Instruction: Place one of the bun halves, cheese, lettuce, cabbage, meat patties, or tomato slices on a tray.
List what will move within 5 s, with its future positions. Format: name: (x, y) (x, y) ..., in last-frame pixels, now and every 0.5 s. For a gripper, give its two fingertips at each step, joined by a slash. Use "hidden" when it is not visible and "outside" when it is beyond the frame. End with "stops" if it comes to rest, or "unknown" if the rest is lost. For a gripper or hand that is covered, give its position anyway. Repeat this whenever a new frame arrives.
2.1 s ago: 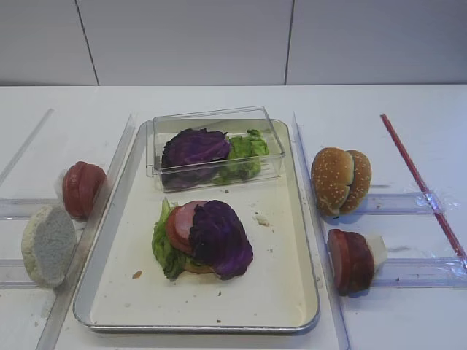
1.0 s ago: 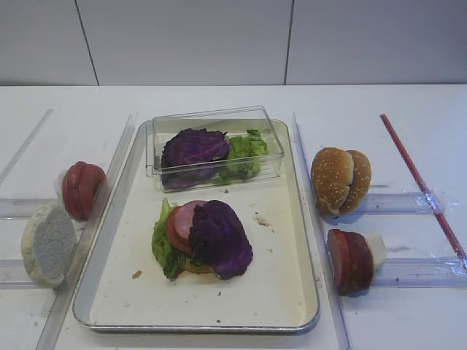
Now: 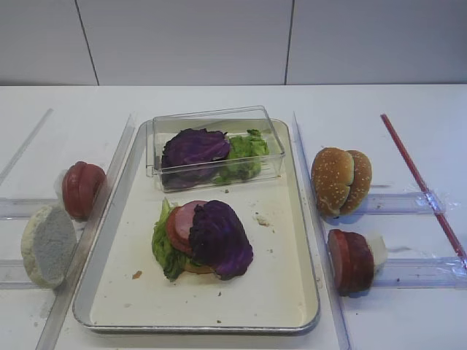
sesame top bun half: (332, 182) (332, 182) (332, 182) (332, 182) (332, 182) (332, 182) (329, 180) (326, 174) (322, 155) (290, 143) (244, 139)
robot's right gripper: outside (388, 124)/(445, 130) (313, 150)/(360, 152) (301, 157)/(343, 160) (298, 156)/(335, 159) (301, 172)/(332, 174) (315, 176)/(325, 176) (313, 158)/(322, 159) (310, 145)/(320, 145) (305, 113)/(315, 115) (220, 132)/(231, 134)

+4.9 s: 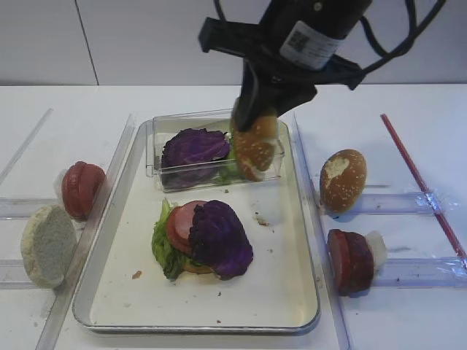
sesame top bun half: (255, 139) (209, 140) (193, 158) (186, 178) (190, 188) (194, 198) (200, 208) (203, 213) stops
robot's right gripper: (237, 126)/(247, 127) (189, 130)/(200, 133) (143, 163)/(154, 167) (170, 164)/(179, 168) (173, 184)/(181, 188) (185, 184)/(197, 190) (192, 198)/(217, 207) (204, 201)/(242, 210) (226, 190)/(266, 195) (275, 133)/(318, 131) (319, 108)/(364, 102)

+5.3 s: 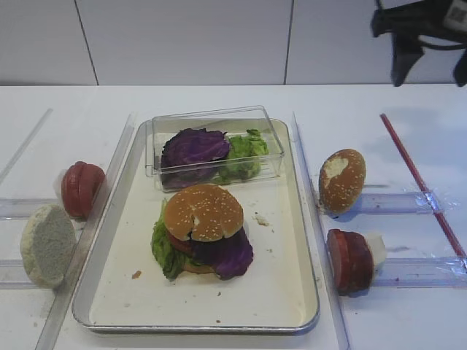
robot's right gripper: (412, 79)/(461, 78) outside outside outside outside stops

